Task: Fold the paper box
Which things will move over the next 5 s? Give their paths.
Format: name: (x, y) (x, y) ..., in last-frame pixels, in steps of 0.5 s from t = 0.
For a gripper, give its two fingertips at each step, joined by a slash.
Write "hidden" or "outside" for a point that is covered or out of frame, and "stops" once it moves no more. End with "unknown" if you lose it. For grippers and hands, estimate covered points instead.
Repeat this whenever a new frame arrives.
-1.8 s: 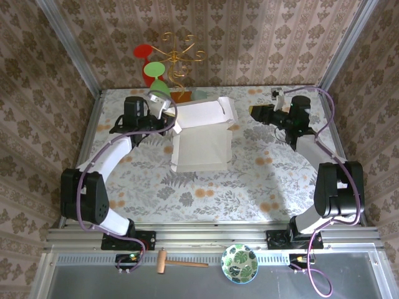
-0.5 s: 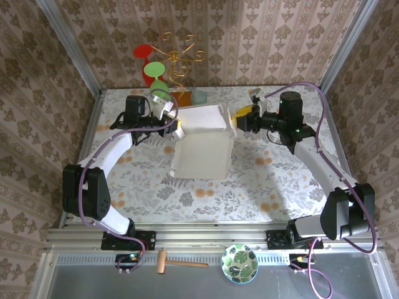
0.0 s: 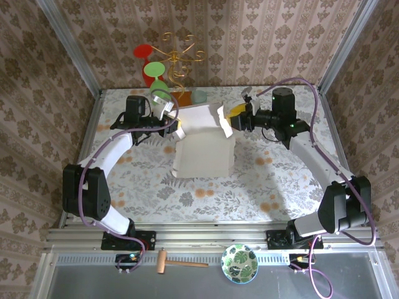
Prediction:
white paper box: (204, 140) (204, 139) (204, 138) (205, 137) (207, 135) (208, 135) (209, 139) (209, 141) (211, 143) (211, 154) (211, 154)
robot's left gripper: (180, 123)/(180, 123) (180, 123)/(180, 123) (180, 122)/(180, 123) (179, 123)/(179, 124) (180, 123)/(181, 123) (183, 122)/(184, 122) (184, 125)/(184, 125) (185, 128)/(186, 128) (186, 130)/(187, 130) (189, 141)/(189, 141) (189, 141)/(190, 141)
robot's right gripper: (227, 118)/(231, 112) (225, 115)/(230, 108) (221, 115)/(226, 109) (221, 112)/(224, 110) (225, 108)/(225, 107) (230, 109)/(231, 109) (230, 116)/(231, 115) (231, 117)/(231, 117) (231, 120)/(231, 120) (232, 131)/(233, 131) (232, 131)/(233, 131)

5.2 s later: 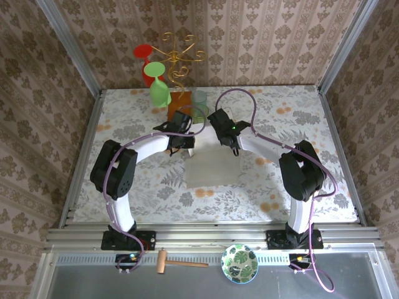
robot's left gripper: (188, 141)/(191, 142) (189, 142)/(189, 142) (187, 142)/(187, 142) (187, 142)/(187, 142) (183, 144)/(190, 144) (180, 146)/(188, 146) (185, 141)/(190, 141) (188, 140)/(188, 140) (186, 141)/(187, 141) (185, 141)/(195, 141) (181, 143)/(190, 142)

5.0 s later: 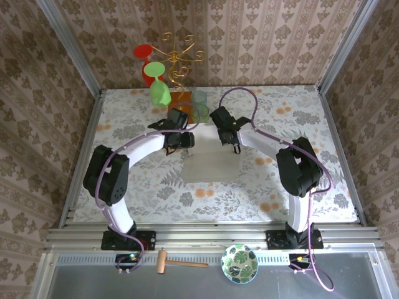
robot's left gripper: (181, 143)/(190, 142) (188, 146)/(189, 146) stops
robot's right gripper: (233, 134)/(234, 134) (233, 134)/(234, 134) (234, 134)/(235, 134) (232, 137)/(234, 136) (230, 141)/(238, 140) (227, 133)/(233, 134) (228, 134)/(233, 134) (229, 136)/(233, 137) (229, 140)/(233, 140) (233, 138)/(234, 138) (234, 141)/(235, 140)

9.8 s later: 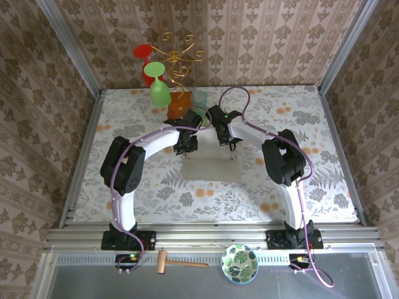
white paper box: (211, 154) (213, 155) (212, 155) (212, 155) (223, 153) (237, 155) (239, 158) (236, 159) (235, 159) (233, 158) (222, 157)
robot's left gripper: (186, 148)/(188, 148) (184, 139)/(191, 138) (187, 147)/(190, 147) (188, 146)/(189, 147) (182, 120)/(192, 119) (178, 126)/(187, 124) (183, 145)/(193, 143) (189, 143)/(199, 141) (174, 142)/(184, 137) (173, 143)/(181, 137) (198, 141)/(206, 136)
robot's right gripper: (234, 138)/(234, 138) (235, 139)/(235, 139) (234, 140)/(235, 140) (234, 140)/(234, 140) (243, 149)/(244, 149) (258, 172)/(259, 172) (250, 173)/(256, 181) (251, 146)/(262, 155) (250, 156)/(257, 156) (250, 159)/(255, 162) (238, 162)/(243, 166)

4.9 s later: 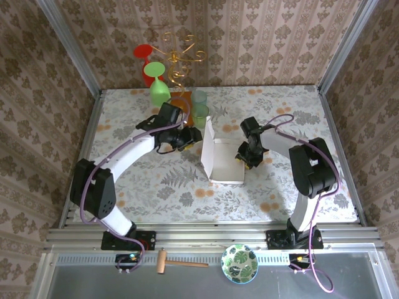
white paper box: (223, 157) (218, 156) (214, 155) (211, 154) (211, 154) (211, 154) (213, 153) (214, 152) (215, 151) (216, 152) (219, 151)
robot's left gripper: (193, 144)/(201, 140) (208, 143)/(215, 140) (206, 148)/(213, 144) (206, 150)/(214, 147) (207, 150)/(214, 147) (205, 148)/(213, 145) (187, 151)/(191, 143) (196, 153)/(198, 143) (195, 153)/(197, 143) (196, 157)/(198, 146) (200, 157)/(202, 147)
robot's right gripper: (240, 161)/(245, 165) (230, 159)/(234, 164) (223, 157)/(228, 164) (235, 150)/(239, 157) (227, 142)/(232, 149) (224, 146)/(224, 146) (225, 139)/(225, 139) (225, 137)/(225, 137) stops

